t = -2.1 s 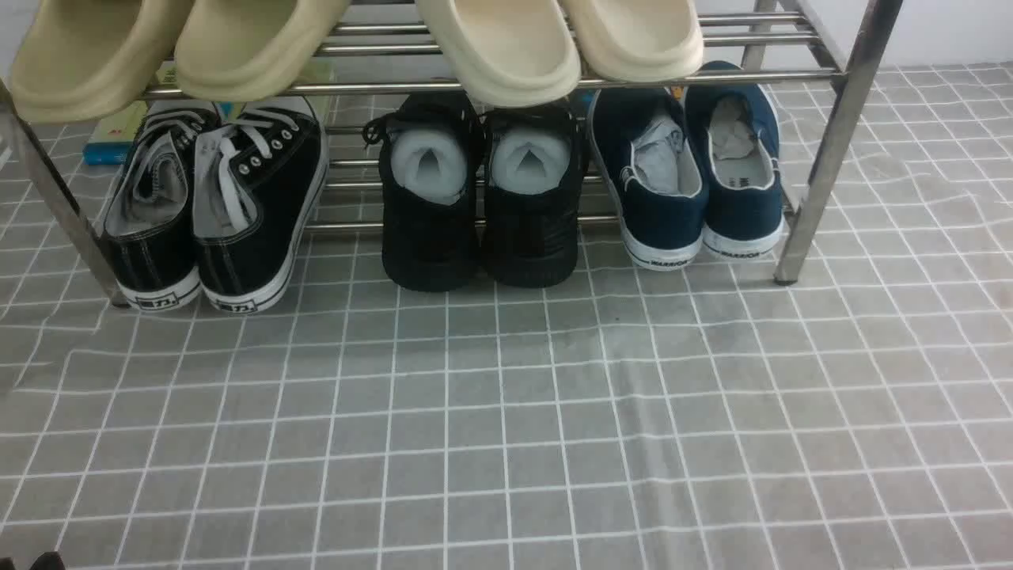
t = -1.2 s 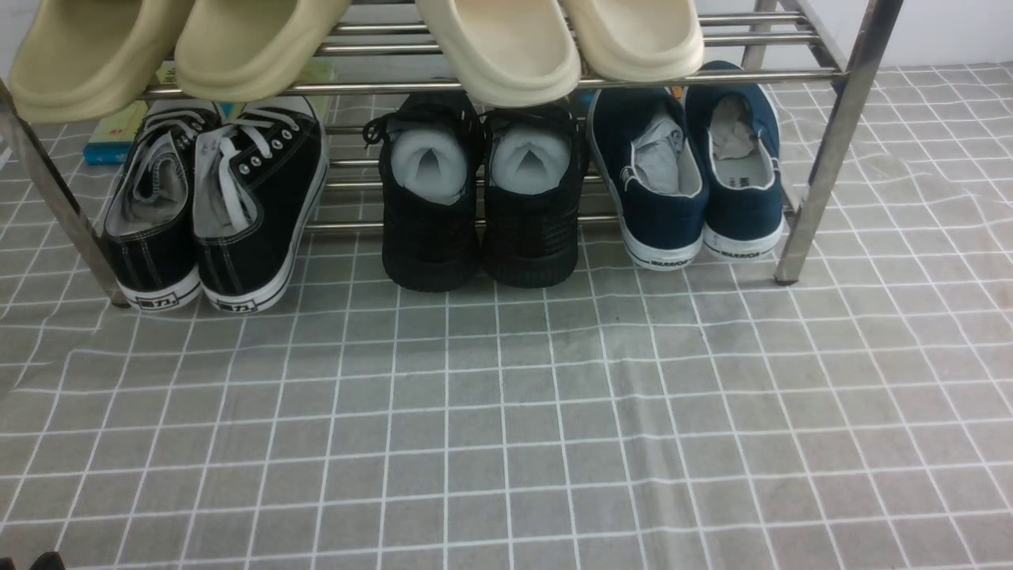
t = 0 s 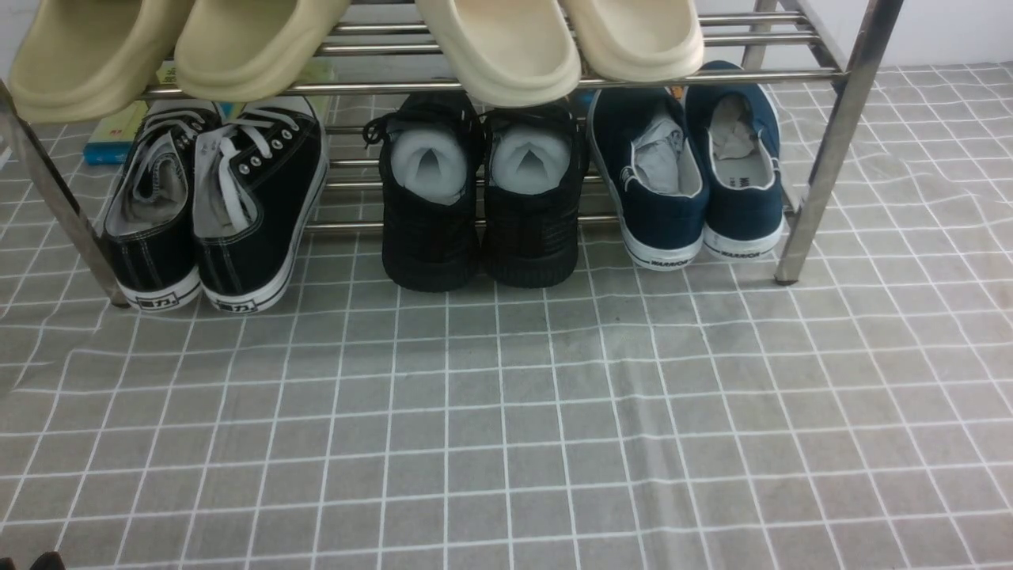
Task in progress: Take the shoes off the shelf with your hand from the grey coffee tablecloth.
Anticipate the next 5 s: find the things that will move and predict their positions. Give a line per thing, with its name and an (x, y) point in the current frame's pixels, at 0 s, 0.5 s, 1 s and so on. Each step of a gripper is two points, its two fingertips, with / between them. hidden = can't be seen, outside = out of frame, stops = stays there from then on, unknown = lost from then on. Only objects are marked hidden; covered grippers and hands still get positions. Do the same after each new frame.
navy slip-on shoe: (646, 173) (646, 173) (646, 173) (646, 173) (646, 173) (658, 174) (705, 181) (756, 251) (767, 398) (726, 398) (680, 403)
robot's right gripper: outside outside (784, 330)/(803, 326) (643, 207)/(680, 178) (620, 224)/(656, 194) (641, 217)/(646, 212) (699, 193)/(705, 188) (776, 248)/(781, 242) (775, 390)/(779, 383) (698, 385)/(703, 378) (648, 425)/(666, 410)

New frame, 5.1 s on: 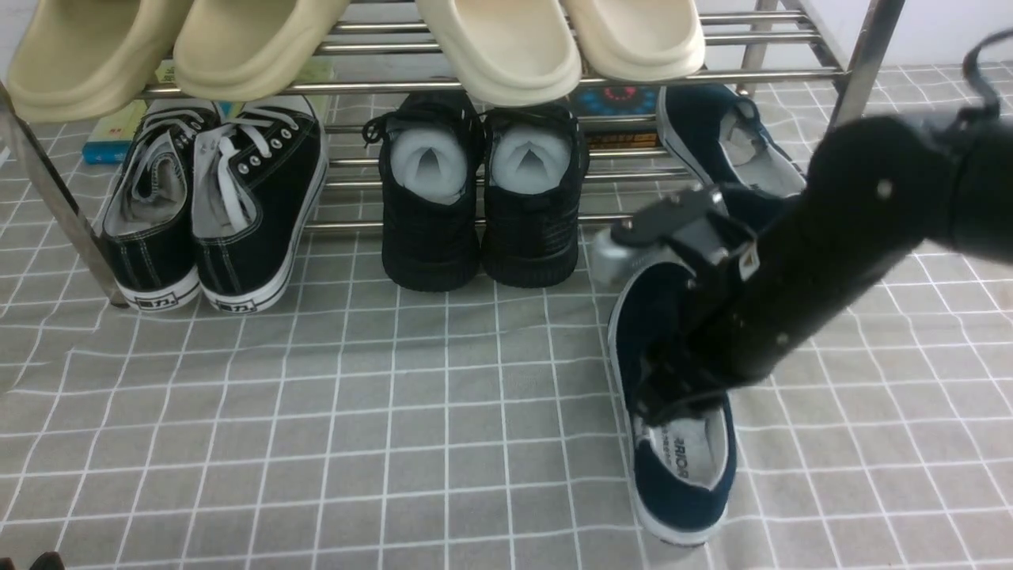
navy slip-on shoe: (736, 171) (736, 171) (739, 176) (779, 199) (807, 302) (821, 385) (801, 392) (793, 398) (785, 404) stops
robot's right gripper: (642, 415)/(673, 391) (703, 203)/(761, 165) (718, 223)/(761, 201) (787, 247)/(791, 245) (852, 400)/(857, 399) (808, 418)/(813, 417) (764, 438)/(777, 433) (821, 380)/(855, 369) (903, 388)/(903, 388) (902, 378)/(902, 378) (926, 401)/(927, 401)

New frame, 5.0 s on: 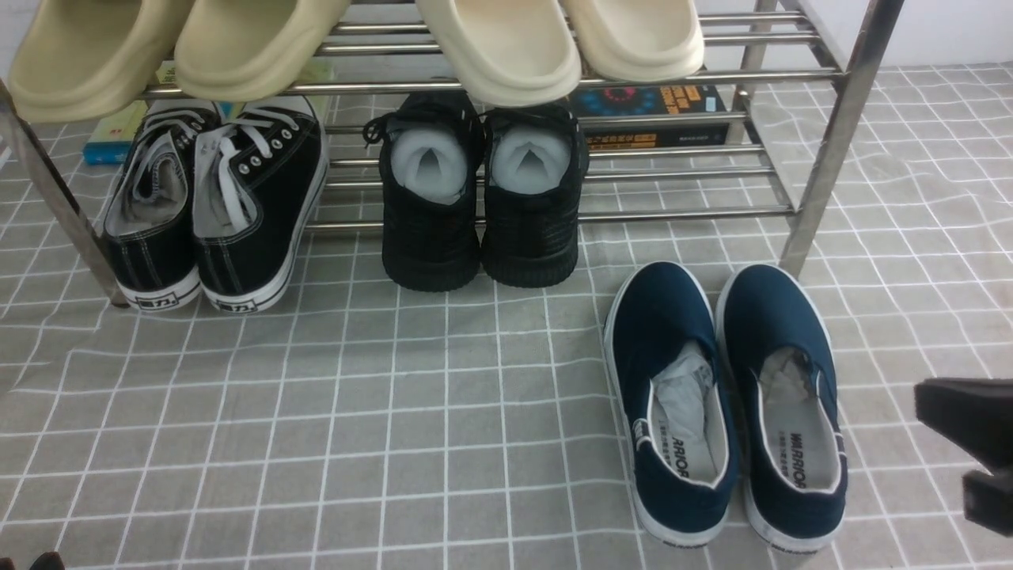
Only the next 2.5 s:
robot's right gripper: (926, 401)/(927, 401) outside outside outside stops

